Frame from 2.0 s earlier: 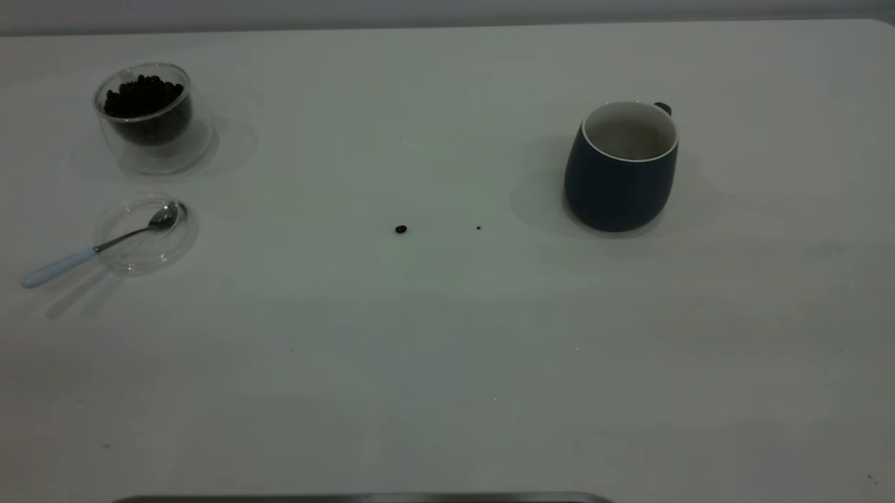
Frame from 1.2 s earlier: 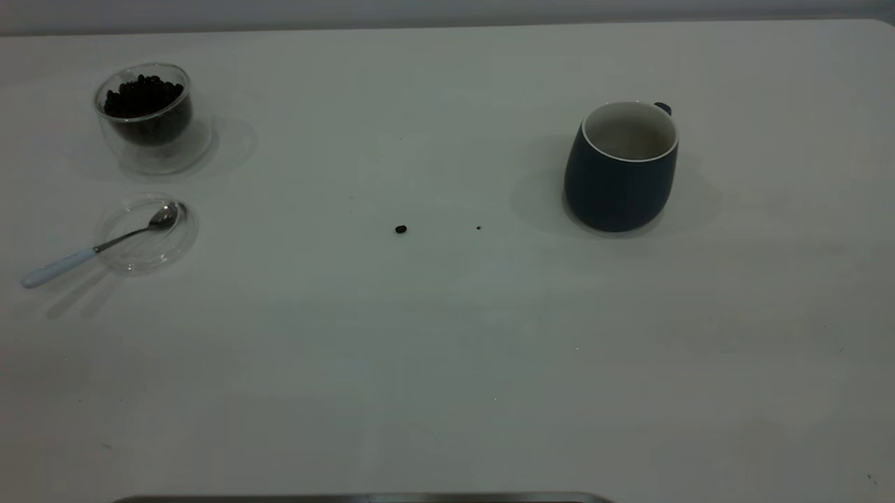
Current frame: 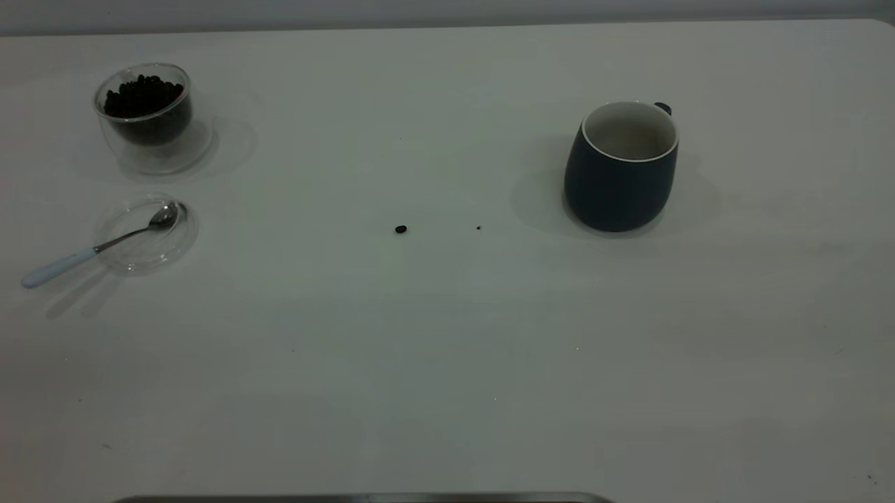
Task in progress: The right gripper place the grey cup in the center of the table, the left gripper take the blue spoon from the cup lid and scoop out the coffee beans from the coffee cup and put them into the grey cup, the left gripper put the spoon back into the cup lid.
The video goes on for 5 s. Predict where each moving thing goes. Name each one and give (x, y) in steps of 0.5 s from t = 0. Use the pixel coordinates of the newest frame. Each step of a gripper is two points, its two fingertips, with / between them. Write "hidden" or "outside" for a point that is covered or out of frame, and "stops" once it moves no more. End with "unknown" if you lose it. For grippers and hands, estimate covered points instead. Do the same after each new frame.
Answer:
dark grey mug: (621, 166) (621, 166) (621, 166) (621, 166) (621, 166) (621, 166) (621, 166) (583, 165) (480, 162) (427, 174) (425, 175)
robot's right gripper: outside outside outside outside outside (827, 149)/(837, 113) (736, 176)/(739, 142) (654, 182)/(654, 146) (531, 167)/(536, 128) (484, 158)/(490, 118) outside

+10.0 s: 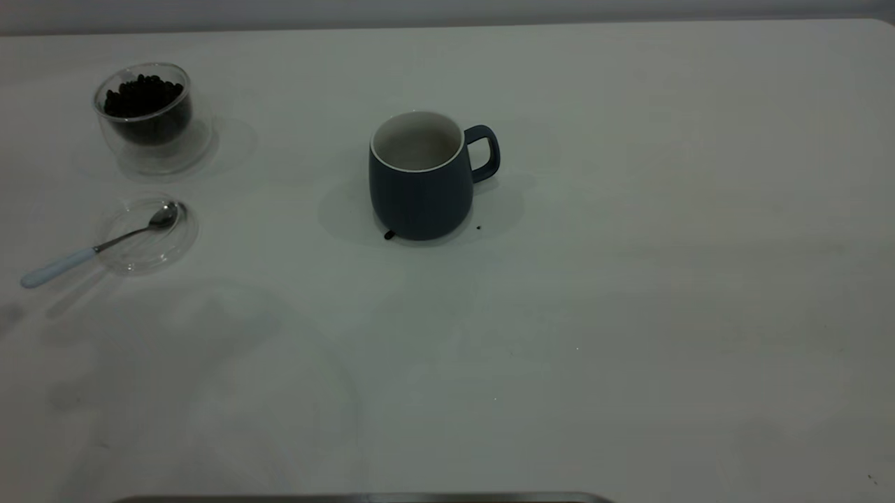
blue-handled spoon: (102, 247) (102, 247) (102, 247) (102, 247) (102, 247) (101, 245) (98, 240) (96, 234) (94, 223) (92, 213) (89, 214)
clear cup lid: (147, 235) (147, 235) (147, 235) (147, 235) (147, 235) (147, 234) (146, 234) (146, 232) (146, 226) (147, 220) (159, 218)
robot's left gripper: outside outside (0, 333)/(20, 285) (8, 309)/(25, 265) (59, 301)/(62, 258) (59, 288)/(63, 251) (55, 276)/(55, 236) (52, 264)/(52, 238) (52, 257)/(52, 246) (45, 242)/(44, 231) (41, 246)/(39, 235)

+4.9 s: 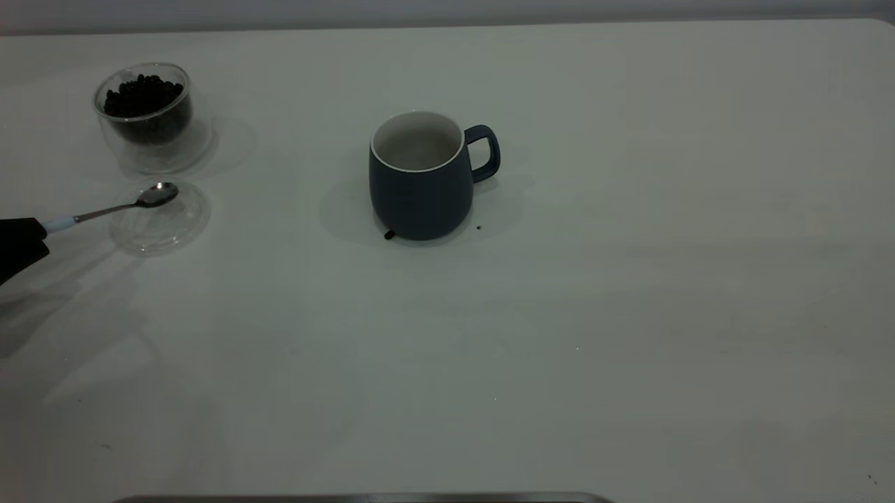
blue-handled spoon: (89, 215) (89, 208) (6, 13) (9, 33) (12, 54) (48, 60) (83, 63) (80, 65) (84, 76) (88, 88) (85, 98)
robot's left gripper: (39, 246)/(37, 234) (36, 240)/(34, 227) outside outside outside outside (23, 47)/(27, 42) (20, 47)/(24, 44) (34, 69)/(38, 64) (36, 77)/(40, 68) (34, 89)/(38, 78)

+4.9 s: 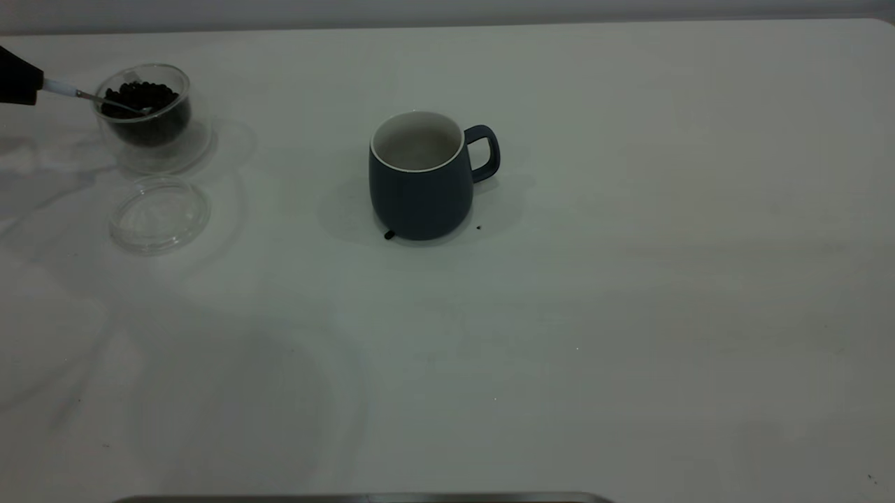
blue-handled spoon: (89, 96) (72, 101) (66, 80) (53, 72) (43, 64) (42, 61) (43, 58) (108, 50) (192, 43) (268, 50) (320, 59)
robot's left gripper: (34, 87)/(39, 76) (13, 91)/(18, 80) (5, 72)/(7, 60) outside outside outside outside (27, 50)/(27, 36) (143, 37)/(144, 24) (226, 41)/(228, 29) (279, 49)/(283, 37)

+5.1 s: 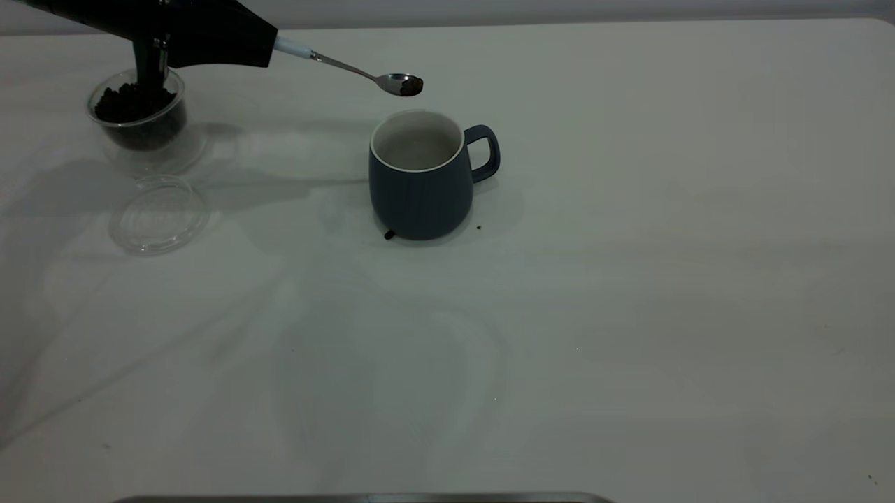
blue-handled spoon: (327, 60) (328, 63) (348, 71) (345, 69) (274, 44) (148, 77) (54, 147) (70, 175) (83, 199) (86, 207) (92, 208)
robot's left gripper: (280, 49)/(283, 37) (283, 53)/(286, 43) (303, 58)/(305, 51) (303, 56)/(304, 54) (247, 30)/(248, 22) (43, 62)/(42, 52) outside (4, 206)/(5, 196) (22, 213)/(22, 203) (21, 221)/(22, 209) (52, 225)/(60, 198)

